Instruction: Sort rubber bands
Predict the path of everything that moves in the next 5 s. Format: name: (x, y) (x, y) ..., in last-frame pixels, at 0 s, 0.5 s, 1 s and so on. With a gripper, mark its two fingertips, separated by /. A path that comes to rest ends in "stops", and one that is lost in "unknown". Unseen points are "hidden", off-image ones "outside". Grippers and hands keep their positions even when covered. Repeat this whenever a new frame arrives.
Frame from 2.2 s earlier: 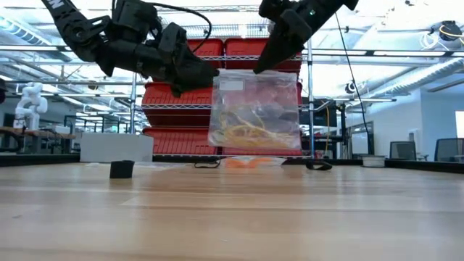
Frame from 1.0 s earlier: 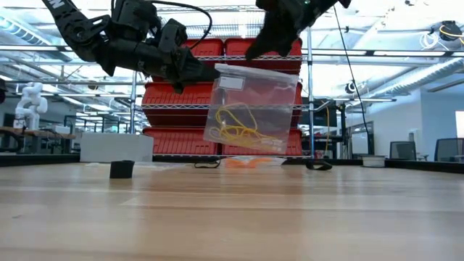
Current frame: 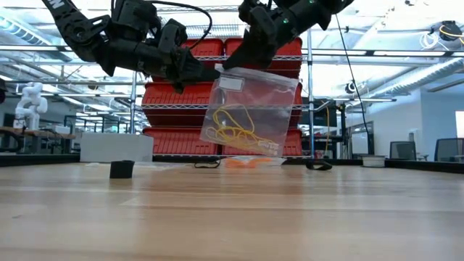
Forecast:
clear zip bag with yellow rubber bands: (250, 111) (251, 120) (250, 121) (249, 121) (252, 123) (236, 114) (241, 115) (245, 111) (247, 107) (246, 97) (249, 89)
robot's left gripper: (220, 75)/(220, 75) (220, 73)/(220, 73) (221, 75)/(221, 71) (237, 81)/(238, 74) (237, 78)/(237, 78) (234, 67)/(234, 67) (234, 66)/(234, 66) (236, 63)/(236, 63) (236, 58)/(236, 58) (235, 49)/(235, 49) (235, 41)/(235, 41)
robot's right gripper: (224, 67)/(224, 67) (239, 78)/(239, 78) (242, 73)/(242, 74) (241, 73)/(241, 73) (244, 76)/(244, 76) (262, 90)/(262, 90) (289, 105)/(289, 105) (311, 107)/(310, 108) (320, 90)/(321, 96) (293, 91)/(299, 105) (282, 77)/(282, 78)

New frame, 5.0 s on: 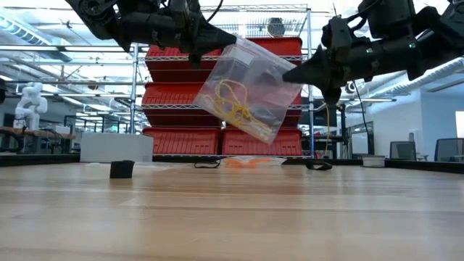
clear zip bag with yellow rubber bands: (249, 89) (266, 98) (300, 119) (326, 139) (331, 154) (332, 165) stops
empty clear zip bag: (139, 165) (139, 165) (139, 165) (139, 165) (139, 165) (139, 165) (139, 165) (151, 167) (160, 169) (176, 169) (201, 170)
wide black rubber band: (122, 170) (122, 170) (122, 170) (122, 170) (122, 170) (122, 170) (122, 170) (122, 170) (122, 170) (126, 170) (133, 171)
thin black rubber band: (207, 165) (207, 165) (207, 165) (207, 165) (207, 165) (207, 165) (207, 165) (209, 165) (210, 165) (215, 165) (224, 165)
robot's left gripper: (235, 41)/(235, 41) (226, 71)/(227, 69) (222, 77)/(225, 73) (219, 83)/(222, 79) (202, 109)/(204, 107) (141, 144)/(141, 145) (121, 161)/(121, 161) (138, 164)/(138, 164) (140, 153)/(140, 153) (182, 179)/(182, 179) (202, 125)/(202, 125)
robot's right gripper: (282, 77)/(282, 78) (289, 72)/(289, 72) (310, 91)/(310, 91) (331, 121)/(331, 121) (324, 121)/(330, 123) (317, 98)/(319, 100) (308, 81)/(308, 81) (329, 57)/(329, 57) (351, 71)/(351, 71) (339, 84)/(339, 84) (281, 127)/(279, 127)

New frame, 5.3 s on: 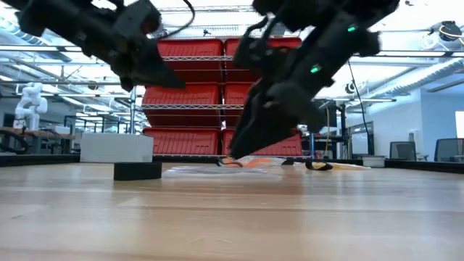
empty clear zip bag: (216, 170) (225, 161) (242, 124) (247, 91) (248, 95) (246, 95) (245, 100) (245, 108) (244, 110) (243, 112) (242, 113)
robot's left gripper: (184, 88)/(184, 88) (177, 73)/(177, 73) (181, 50)/(181, 50) (197, 44)/(196, 33) (211, 58)/(212, 49) (213, 47)/(212, 46) (209, 61)/(209, 61) (210, 62)/(210, 62) (210, 67)/(210, 67) stops
robot's right gripper: (233, 153)/(232, 147) (210, 179)/(210, 177) (250, 78)/(250, 78) (249, 43)/(249, 43) (249, 47)/(249, 47) (249, 47)/(249, 47) (240, 39)/(240, 41) (219, 53)/(220, 59) (221, 62)/(221, 62) (229, 66)/(230, 67) (218, 58)/(221, 63)

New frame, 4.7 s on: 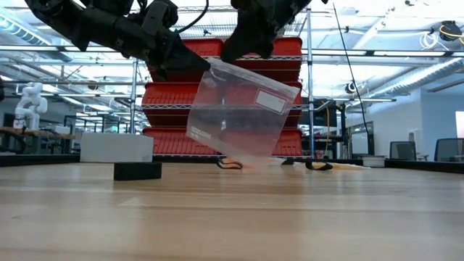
empty clear zip bag: (243, 112) (241, 114) (243, 115) (249, 118) (257, 122) (256, 121) (250, 118) (251, 119) (253, 121) (251, 120) (244, 117)
robot's left gripper: (210, 68)/(210, 68) (210, 70)/(210, 70) (209, 71)/(209, 71) (209, 72)/(209, 72) (209, 72)/(209, 72) (210, 68)/(210, 62) (212, 76)/(212, 68) (220, 78)/(220, 72) (221, 76)/(221, 76) (221, 74)/(221, 74) (219, 71)/(219, 71)
robot's right gripper: (222, 57)/(223, 61) (216, 70)/(219, 74) (217, 69)/(218, 71) (213, 66)/(215, 70) (230, 81)/(230, 82) (226, 77)/(226, 77) (223, 74)/(223, 74) (225, 76)/(225, 76) (226, 77)/(226, 77) (258, 91)/(258, 92) (297, 105)/(297, 105)

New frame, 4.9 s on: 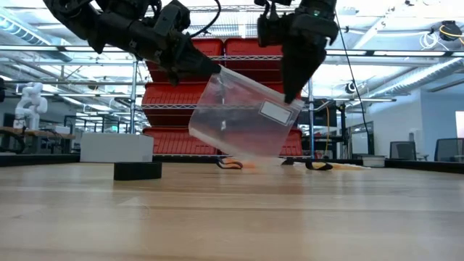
empty clear zip bag: (245, 117) (239, 118) (241, 117) (235, 118) (230, 119) (228, 119) (225, 120) (228, 121) (231, 122) stops
robot's left gripper: (219, 70)/(219, 70) (217, 73)/(217, 73) (218, 72)/(218, 72) (217, 72)/(217, 72) (217, 73)/(217, 73) (217, 73)/(217, 73) (217, 73)/(217, 73) (217, 73)/(217, 73) (215, 79)/(215, 79) stops
robot's right gripper: (290, 103)/(290, 103) (297, 75)/(296, 78) (251, 66)/(251, 67) (244, 81)/(244, 81) (250, 81)/(250, 81) (248, 84)/(248, 84) (246, 89)/(246, 89) (240, 100)/(240, 100) (245, 78)/(245, 78) (236, 91)/(236, 91) (236, 110)/(236, 110)

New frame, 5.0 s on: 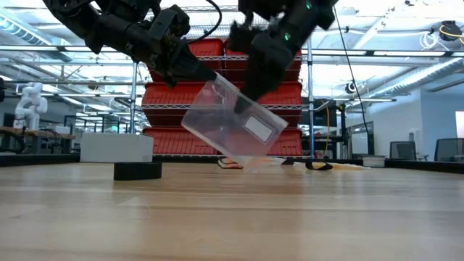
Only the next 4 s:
empty clear zip bag: (233, 122) (227, 116) (221, 109) (218, 108) (224, 108) (252, 111) (244, 124) stops
twisted black rubber band: (318, 165) (318, 165) (318, 165) (318, 165) (318, 165) (318, 165) (318, 165) (316, 164) (288, 108)
robot's left gripper: (215, 78)/(215, 78) (219, 69)/(219, 69) (223, 66)/(223, 66) (233, 56)/(233, 56) (227, 67)/(227, 67) (224, 72)/(224, 72) (223, 76)/(223, 76) stops
robot's right gripper: (236, 110)/(236, 110) (219, 104)/(219, 104) (225, 88)/(229, 94) (221, 92)/(221, 93) (222, 86)/(227, 93) (264, 55)/(266, 66) (318, 137)/(327, 138) (320, 165)/(329, 164) (292, 103)/(292, 103)

